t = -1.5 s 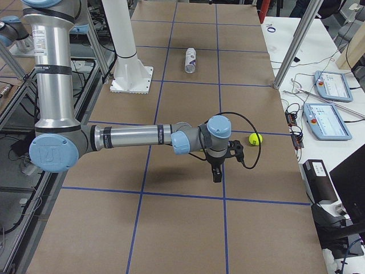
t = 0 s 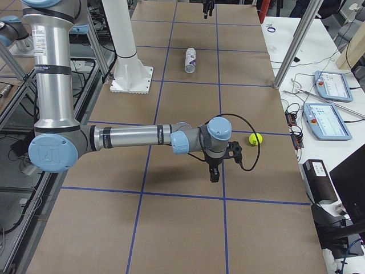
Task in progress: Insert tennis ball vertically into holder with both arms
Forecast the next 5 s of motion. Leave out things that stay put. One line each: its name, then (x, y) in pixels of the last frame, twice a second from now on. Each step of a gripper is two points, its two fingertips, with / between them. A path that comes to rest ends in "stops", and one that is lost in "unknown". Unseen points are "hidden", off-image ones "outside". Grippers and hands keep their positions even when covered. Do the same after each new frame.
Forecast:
robot's left gripper: (210, 16)/(206, 19) (212, 29)/(204, 31) (210, 43)/(199, 45) (205, 56)/(193, 57) (200, 63)/(188, 63) (199, 65)/(187, 65) (197, 67)/(185, 67) (196, 68)/(184, 67) (196, 68)/(184, 67) (198, 67)/(186, 67) (199, 66)/(188, 67)

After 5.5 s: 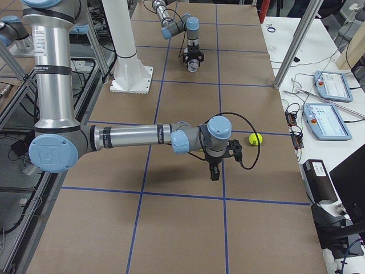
clear tennis ball can: (192, 60) (193, 59) (194, 57) (198, 55) (202, 53) (204, 59) (205, 64) (202, 66) (201, 65) (199, 65) (197, 66)
robot's left gripper: (199, 66)/(187, 67) (198, 67)/(189, 68) (199, 62)/(189, 63) (204, 50)/(194, 52) (214, 45)/(205, 49) (218, 47)/(209, 50) (215, 51)/(206, 53) (212, 53)/(203, 55) (210, 51)/(201, 53) (206, 50)/(196, 53) (202, 52)/(192, 55)
robot's right gripper: (210, 160)/(213, 178) (210, 160)/(213, 178) (210, 160)/(213, 178) (209, 158)/(213, 176) (208, 151)/(211, 169) (211, 136)/(212, 153) (208, 129)/(208, 145) (204, 131)/(204, 145) stops

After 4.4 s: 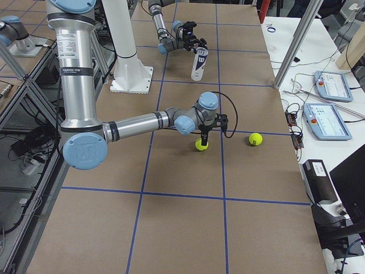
clear tennis ball can: (199, 64) (197, 66) (195, 67) (194, 67) (193, 67) (192, 67) (191, 68) stops
yellow tennis ball: (201, 144) (201, 144) (201, 144) (201, 144) (201, 138) (201, 121) (201, 105) (200, 90) (198, 77) (195, 63) (194, 55)
robot's left gripper: (206, 50)/(197, 53) (202, 52)/(193, 55) (201, 52)/(192, 55) (201, 52)/(191, 54) (200, 53)/(191, 55) (199, 54)/(190, 57) (198, 55)/(189, 57) (198, 55)/(188, 58) stops
robot's right gripper: (204, 130)/(203, 144) (203, 130)/(203, 144) (201, 135)/(201, 148) (200, 139)/(201, 151) (200, 140)/(200, 149) (199, 128)/(199, 138) (200, 109)/(199, 118) (201, 82)/(198, 91) (198, 62)/(194, 71) (196, 52)/(192, 61) (193, 50)/(189, 59)

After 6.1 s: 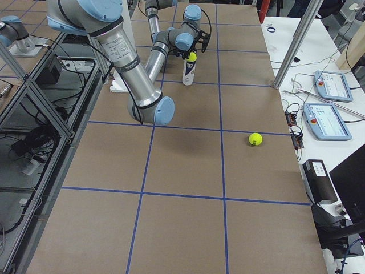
yellow tennis ball: (255, 139) (255, 139) (255, 139) (255, 139) (255, 139) (255, 139) (256, 139) (256, 139) (256, 139) (243, 121) (225, 96)
robot's right gripper: (193, 47)/(188, 59) (193, 47)/(187, 58) (198, 49)/(192, 61) (209, 66)/(203, 78) (229, 99)/(225, 111) (248, 126)/(246, 138) (258, 131)/(257, 143) (256, 132)/(256, 144) (254, 134)/(254, 145) (254, 132)/(254, 140) (239, 100)/(236, 109)

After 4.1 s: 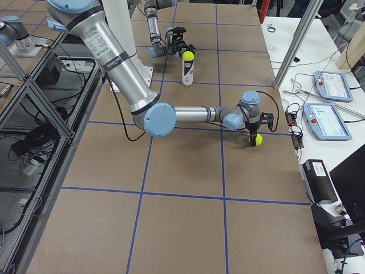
yellow tennis ball: (188, 56) (188, 56) (188, 56) (188, 56) (188, 56) (188, 61) (189, 75) (189, 81) stops
yellow tennis ball: (256, 139) (238, 114) (220, 89) (204, 67) (194, 55) (187, 48) (187, 51) (186, 52) (187, 53) (189, 54) (190, 55)
robot's right gripper: (254, 136)/(254, 145) (252, 126)/(251, 135) (229, 88)/(226, 96) (202, 61)/(197, 69) (190, 46)/(186, 54) (188, 45)/(183, 53) (187, 49)/(183, 57) (186, 49)/(182, 56) (187, 50)/(183, 57) (189, 50)/(185, 58) (191, 51)/(187, 59)

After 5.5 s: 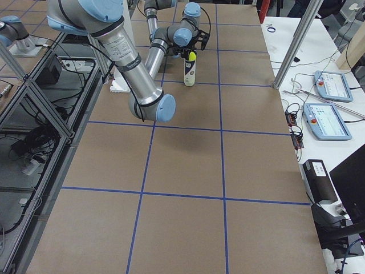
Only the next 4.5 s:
yellow tennis ball: (190, 56) (190, 57) (190, 57) (190, 61) (190, 70) (190, 73) stops
robot's left gripper: (196, 54)/(184, 57) (196, 55)/(184, 57) (196, 55)/(184, 57) (196, 51)/(184, 53) (198, 48)/(186, 49) (199, 47)/(187, 48) (204, 44)/(193, 45) (224, 35)/(216, 39) (241, 25)/(237, 30) (238, 14)/(238, 18)
robot's right gripper: (192, 49)/(187, 60) (195, 48)/(190, 59) (196, 46)/(190, 57) (197, 44)/(192, 55) (198, 45)/(192, 56) (202, 41)/(196, 53) (208, 45)/(202, 56) (222, 68)/(216, 80) (235, 96)/(233, 110) (237, 119)/(237, 133)

